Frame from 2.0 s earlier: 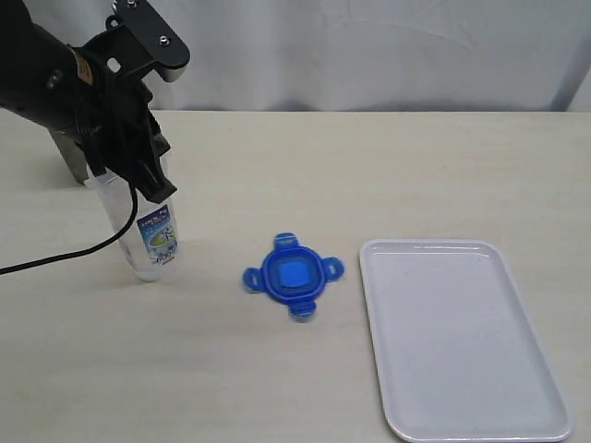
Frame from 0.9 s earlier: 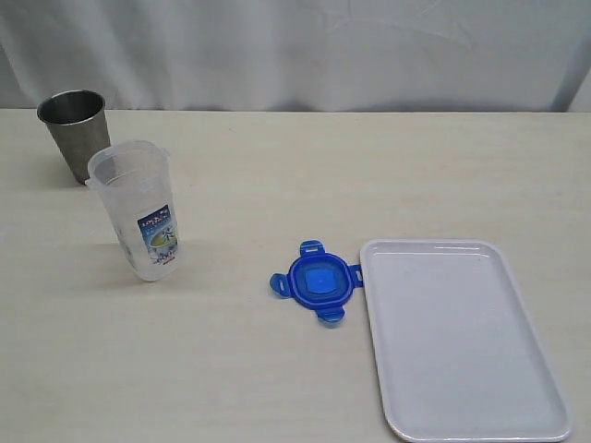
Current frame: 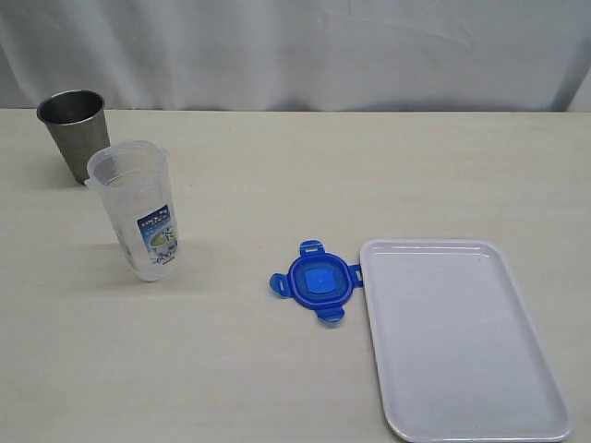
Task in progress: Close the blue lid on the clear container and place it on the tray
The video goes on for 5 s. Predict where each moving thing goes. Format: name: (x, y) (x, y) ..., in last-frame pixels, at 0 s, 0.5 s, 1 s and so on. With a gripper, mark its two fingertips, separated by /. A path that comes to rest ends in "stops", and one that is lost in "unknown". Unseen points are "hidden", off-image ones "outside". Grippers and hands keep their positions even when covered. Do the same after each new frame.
robot's right gripper: outside (490, 19)/(508, 15) (486, 15)/(503, 11) (486, 15)/(504, 11) (486, 14)/(504, 11) (486, 14)/(504, 11) (447, 71)/(461, 70) (438, 105)/(447, 100) (260, 275)/(288, 257) (256, 303)/(281, 281) (265, 294)/(289, 273)

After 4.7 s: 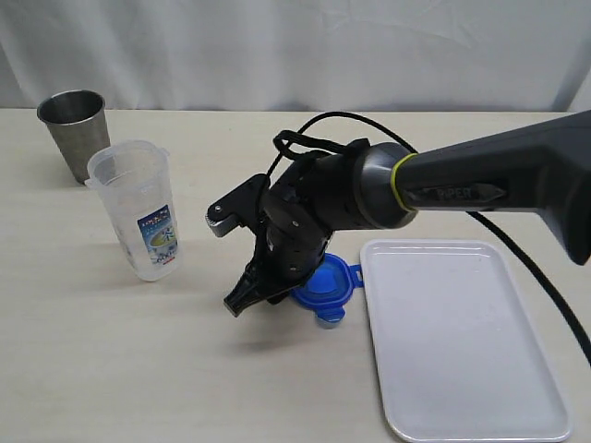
blue lid: (319, 281) (314, 280) (290, 278) (288, 276) (286, 290) (286, 290) (284, 284) (259, 265) (209, 214) (149, 129) (54, 106)
robot's right gripper: (266, 297)/(291, 275) (270, 291)/(285, 277) (262, 282)/(265, 278) (261, 237)/(264, 234) (234, 334)/(252, 304) (248, 340)/(260, 306) (264, 313)/(265, 307) (254, 271)/(255, 267) (248, 199)/(250, 195) (208, 122)/(212, 118) (96, 85)/(101, 83)

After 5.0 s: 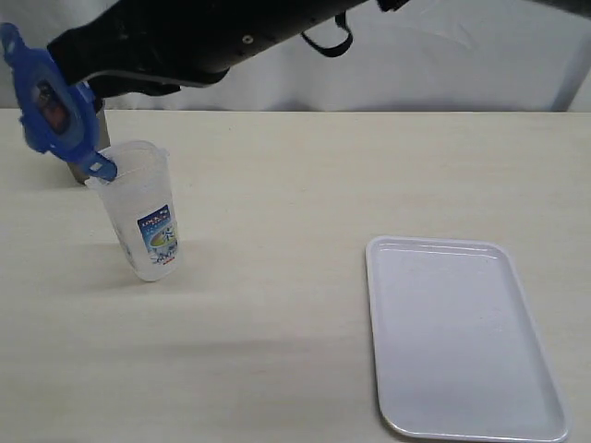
blue lid: (54, 106) (67, 121) (84, 153) (92, 158) (89, 204) (41, 351) (0, 441) (0, 441) hidden hidden hidden
robot's right gripper: (96, 85)/(101, 83) (106, 103)/(111, 102) (105, 140)/(109, 140) (118, 130)/(122, 129) (139, 130)/(143, 130) (147, 151)/(152, 148) (135, 303)/(151, 275) (43, 409)/(82, 372) outside/(44, 406) outside/(35, 419) outside

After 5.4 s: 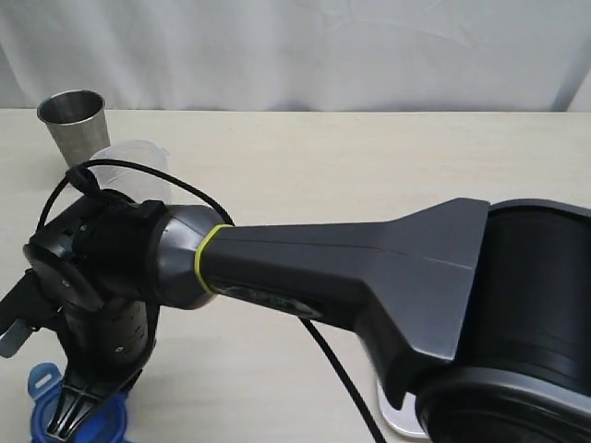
blue lid: (79, 420) (154, 431) (155, 436) (158, 432) (173, 391) (216, 206) (164, 72) (97, 109) hidden hidden hidden
robot's right gripper: (108, 390)/(111, 384) (158, 389)/(179, 347) (173, 416)/(194, 375) (175, 403)/(179, 396) (177, 350)/(179, 345) (252, 165)/(255, 160) (152, 37)/(155, 31) (113, 67)/(114, 60) (95, 80)/(95, 74) (113, 93)/(113, 87) (104, 98)/(103, 92)

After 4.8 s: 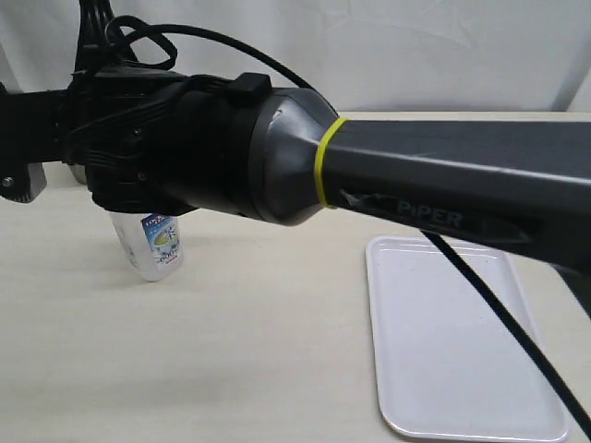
robot's right gripper: (108, 100)/(107, 94) (95, 111)/(94, 104) (118, 137)/(117, 131) (107, 170)/(105, 164) (125, 179)/(125, 173) (113, 193)/(112, 187) (127, 187)/(126, 181) (123, 196)/(122, 187) (131, 214)/(125, 175) (67, 138)/(101, 103) (198, 127)/(231, 115)

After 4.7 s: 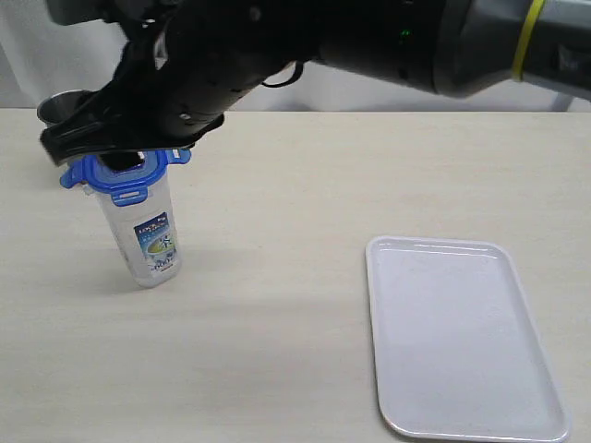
blue lid: (126, 165) (126, 165) (124, 165) (121, 166) (119, 166) (118, 166) (115, 171) (113, 183) (115, 188) (125, 173) (125, 173)
robot's right gripper: (95, 153)/(154, 126) (205, 177)/(209, 175) (179, 170)/(183, 168) (178, 155)/(181, 153) (111, 105)/(115, 103) (67, 154)/(70, 151) (86, 180)/(88, 176) (90, 177)/(93, 174) (107, 165)/(109, 161) (124, 153)/(126, 149) (138, 143)/(141, 139)

